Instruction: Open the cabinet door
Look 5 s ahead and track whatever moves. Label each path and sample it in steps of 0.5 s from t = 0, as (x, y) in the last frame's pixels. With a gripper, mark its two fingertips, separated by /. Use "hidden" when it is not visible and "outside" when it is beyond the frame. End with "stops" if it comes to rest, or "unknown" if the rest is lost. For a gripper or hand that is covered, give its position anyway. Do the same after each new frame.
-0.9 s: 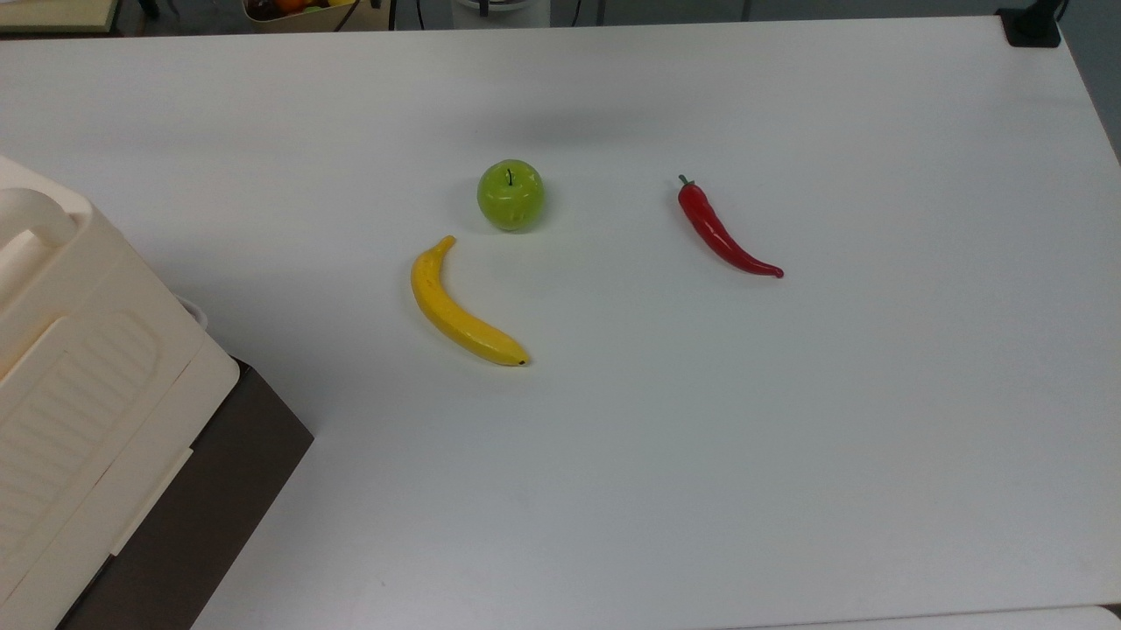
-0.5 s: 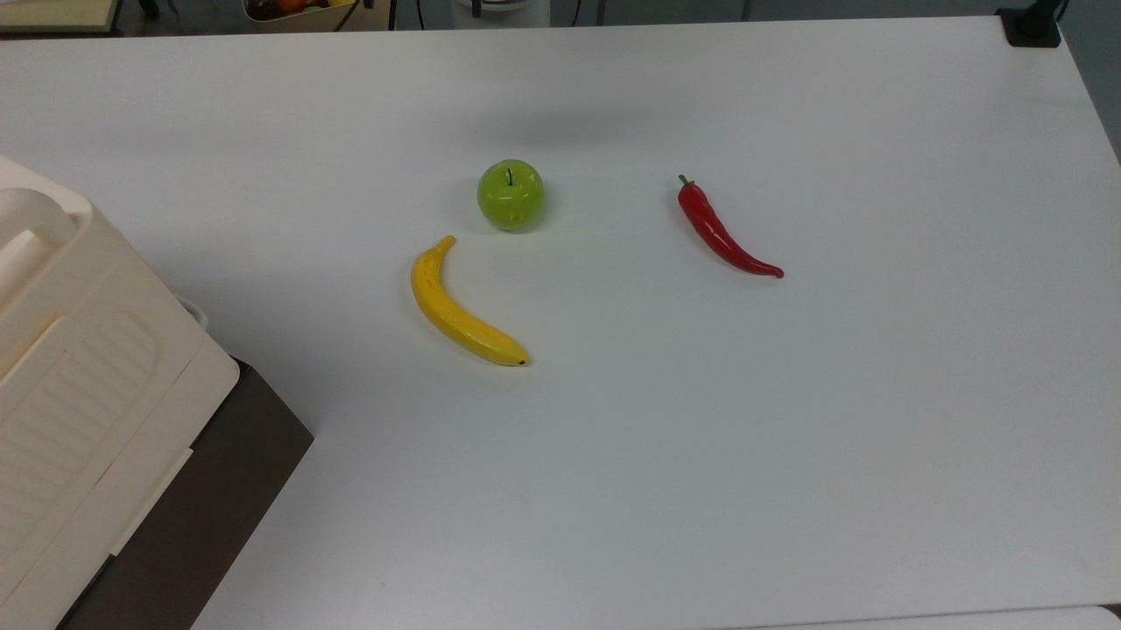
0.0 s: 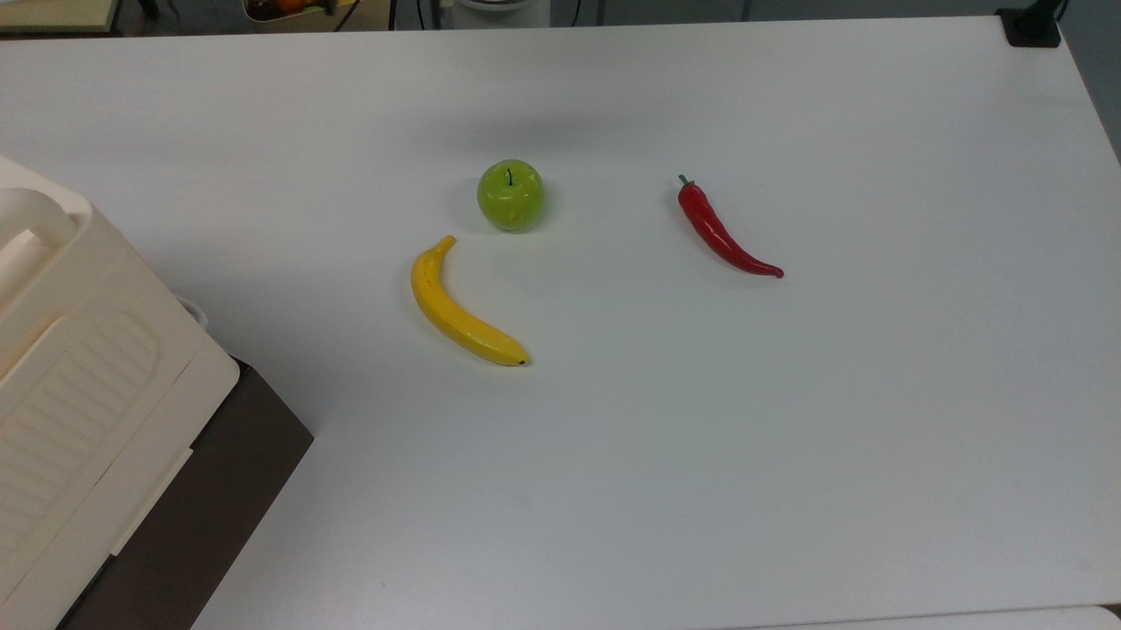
cream cabinet door: hidden hidden hidden hidden hidden hidden hidden (81, 208) (84, 193) (86, 183) (87, 178)
gripper: (338, 11)/(436, 24) (216, 62)/(311, 95) (116, 144)/(199, 197) (89, 200)/(174, 254) (93, 229)/(163, 272) (121, 258)/(152, 277) (137, 266)/(150, 274) (158, 238)/(172, 247) (152, 176)/(227, 222) (106, 109)/(200, 164) (88, 148)/(188, 199)

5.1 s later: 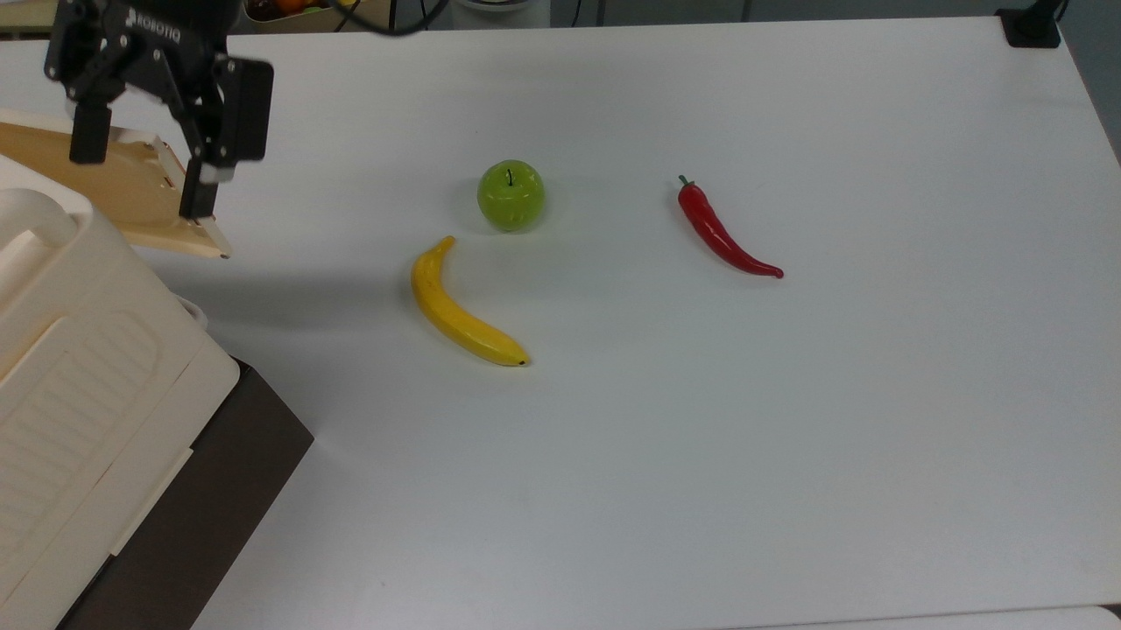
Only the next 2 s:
cream cabinet door: (88, 177) (85, 146) (79, 107) (63, 70) (49, 58)
gripper: (88, 163)/(187, 214) (87, 177)/(182, 229) (93, 109)/(191, 164) (185, 108)/(285, 147) (370, 109)/(468, 124)

